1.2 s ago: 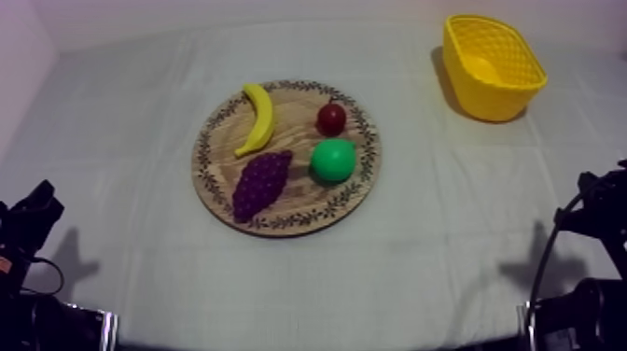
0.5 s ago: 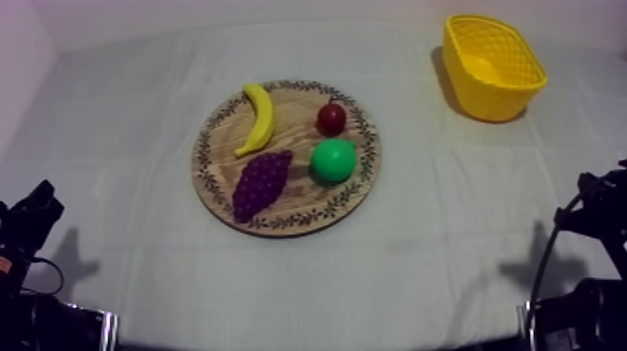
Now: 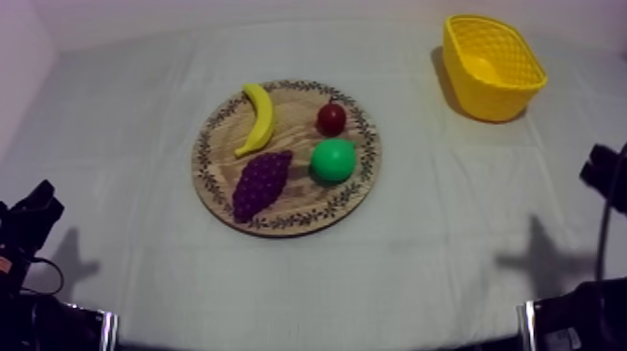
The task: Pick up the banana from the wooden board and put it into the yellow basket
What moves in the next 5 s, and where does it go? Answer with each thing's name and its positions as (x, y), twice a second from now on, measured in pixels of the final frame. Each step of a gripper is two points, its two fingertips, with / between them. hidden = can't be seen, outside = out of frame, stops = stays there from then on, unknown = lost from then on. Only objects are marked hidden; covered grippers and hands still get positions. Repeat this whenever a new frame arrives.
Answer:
robot's right gripper: (595, 156)/(595, 156) (552, 30)/(552, 30) outside (306, 15)/(307, 15) (295, 89)/(302, 90) (267, 110)/(306, 111) (251, 108)/(315, 108) (238, 108)/(296, 103) (246, 117)/(296, 110) (248, 126)/(285, 120) (251, 120)/(274, 116)

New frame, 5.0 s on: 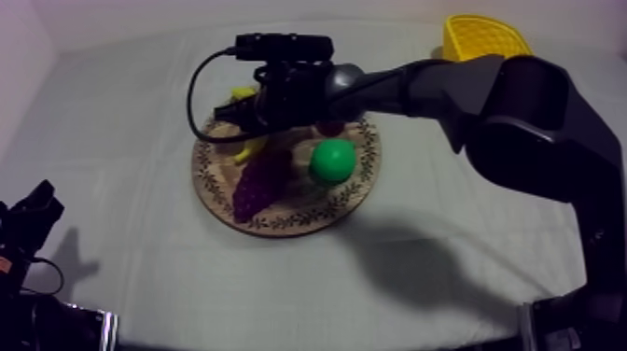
yellow banana: (257, 123) (275, 83) (397, 7) (504, 27) (533, 41) (522, 46) hidden hidden hidden hidden hidden
robot's right gripper: (251, 120)/(274, 116) (268, 84)/(293, 82) (385, 5)/(409, 10) (503, 25)/(524, 34) (533, 34)/(552, 43) (514, 40)/(532, 49) (500, 48)/(523, 59) (517, 49)/(529, 57) (552, 97)/(553, 98) (568, 157)/(569, 157) (580, 180)/(581, 180)

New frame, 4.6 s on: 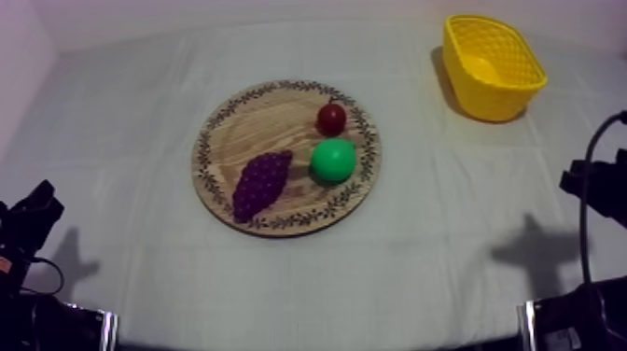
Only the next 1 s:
robot's right gripper: (573, 164)/(574, 164) (578, 185)/(579, 185) (573, 184)/(574, 184)

